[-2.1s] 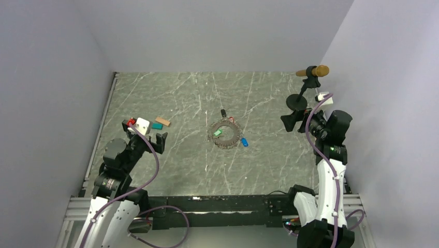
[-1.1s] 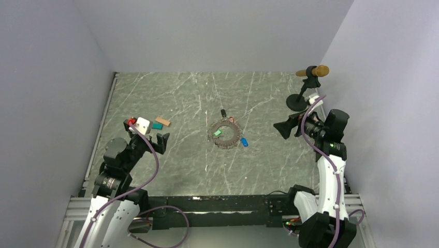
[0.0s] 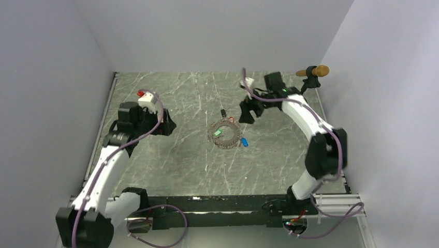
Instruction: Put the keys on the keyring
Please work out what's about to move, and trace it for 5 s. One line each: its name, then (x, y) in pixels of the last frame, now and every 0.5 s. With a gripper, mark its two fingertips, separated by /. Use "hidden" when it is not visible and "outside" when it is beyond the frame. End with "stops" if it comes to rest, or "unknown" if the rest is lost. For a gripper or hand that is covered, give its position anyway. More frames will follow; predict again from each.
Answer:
black-tagged key: (224, 113) (224, 113) (224, 113) (224, 113) (225, 113) (238, 113) (254, 114) (266, 154) (261, 160) (260, 160) (254, 161)
robot's left gripper: (158, 122)/(175, 125) (148, 121)/(167, 125) stops
robot's right gripper: (239, 121)/(246, 111) (226, 112)/(233, 108) (217, 113)/(224, 110) (219, 109)/(225, 107) (223, 108)/(223, 108) (225, 104)/(225, 104) (252, 112)/(252, 112) (261, 152)/(262, 151) (263, 150)/(265, 145) (251, 158)/(253, 150) (254, 160)/(256, 155)

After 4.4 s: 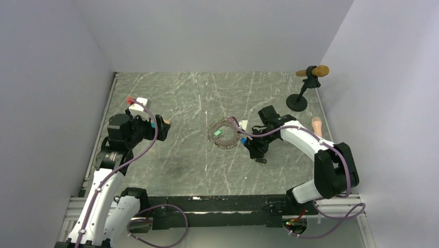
black-tagged key: (261, 160) (255, 161) (249, 162) (244, 163) (239, 169) (236, 168) (236, 164) (230, 162) (232, 160) stops
robot's left gripper: (150, 120)/(169, 125) (150, 120)/(169, 125) (151, 120)/(170, 125) (192, 139)/(198, 155) (227, 165)/(227, 174) (235, 164)/(236, 171) (237, 164)/(237, 164) (230, 160)/(230, 160) (234, 155)/(234, 155) stops
robot's right gripper: (251, 157)/(253, 150) (254, 160)/(256, 155) (255, 158)/(255, 158) (246, 159)/(246, 159) (241, 166)/(241, 166) (239, 164)/(239, 164) (239, 163)/(239, 163) (240, 162)/(237, 155) (238, 161)/(235, 155) stops

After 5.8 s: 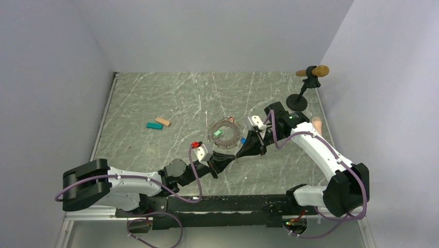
black-tagged key: (233, 158) (261, 152) (275, 158) (272, 158) stops
robot's left gripper: (235, 156)/(235, 157) (193, 134)/(207, 153) (182, 142)/(194, 161) (181, 142)/(193, 162) (181, 142)/(193, 162) (178, 141)/(193, 158) (176, 139)/(193, 145) (170, 127)/(186, 134) stops
robot's right gripper: (236, 156)/(236, 156) (259, 148)/(259, 148) (276, 157)/(276, 157) (268, 153)/(268, 153) (265, 154)/(266, 152) (253, 140)/(257, 133) (233, 141)/(235, 130) (231, 120)/(241, 113) (233, 120)/(237, 119) (229, 120)/(232, 119) (231, 122)/(233, 121)

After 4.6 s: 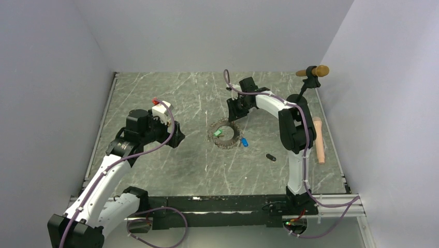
large metal keyring with coloured tags: (225, 134) (224, 134) (225, 130) (220, 128) (231, 154) (223, 148) (223, 151) (228, 151) (230, 143) stops
robot's left gripper: (168, 127)/(184, 136) (168, 127)/(184, 136) (167, 126)/(183, 136) (179, 129)/(190, 144) (195, 134)/(200, 154) (201, 135)/(208, 152) (200, 140)/(207, 154) (207, 142)/(212, 154) (217, 159)/(221, 173) (217, 149)/(223, 163) (215, 149)/(220, 158)
robot's right gripper: (229, 121)/(232, 120) (232, 122)/(232, 122) (232, 117)/(232, 117) (230, 120)/(230, 120) (228, 149)/(228, 149) (223, 139)/(223, 139) (227, 141)/(227, 141) (230, 139)/(230, 139) (230, 132)/(230, 132) (229, 128)/(229, 128) (228, 128)/(228, 128)

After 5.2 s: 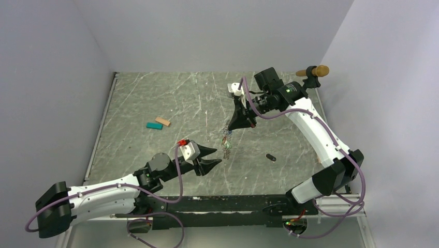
robot's left gripper: (217, 150)/(222, 159) (222, 150)/(226, 159) (224, 151)/(228, 160) (227, 152)/(231, 160) (228, 153)/(233, 160) (230, 152)/(234, 158) (230, 153)/(231, 154) (228, 151)/(232, 156) stops

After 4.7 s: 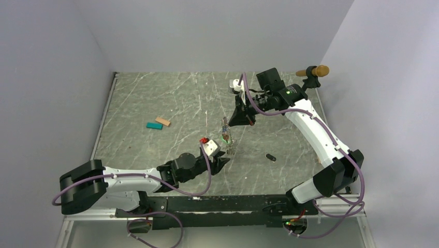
large metal keyring with coloured tags: (227, 136) (226, 136) (227, 136) (227, 142) (223, 164) (226, 170) (220, 163) (216, 160) (207, 153) (217, 170) (215, 163)
robot's left gripper: (225, 153)/(230, 158) (227, 152)/(232, 158) (231, 151)/(235, 155) (233, 154)/(233, 154) (223, 162)/(223, 162) (221, 165)/(221, 165) (217, 157)/(217, 157) (209, 153)/(209, 153) (206, 138)/(206, 138) (211, 147)/(211, 147) (217, 147)/(217, 147)
robot's right gripper: (229, 124)/(229, 124) (229, 124)/(229, 124) (229, 124)/(229, 124) (229, 123)/(229, 123) (232, 127)/(232, 125) (235, 136)/(234, 127) (230, 157)/(224, 149) (225, 150)/(221, 143) (228, 143)/(224, 135) (224, 147)/(220, 141) (219, 150)/(217, 146)

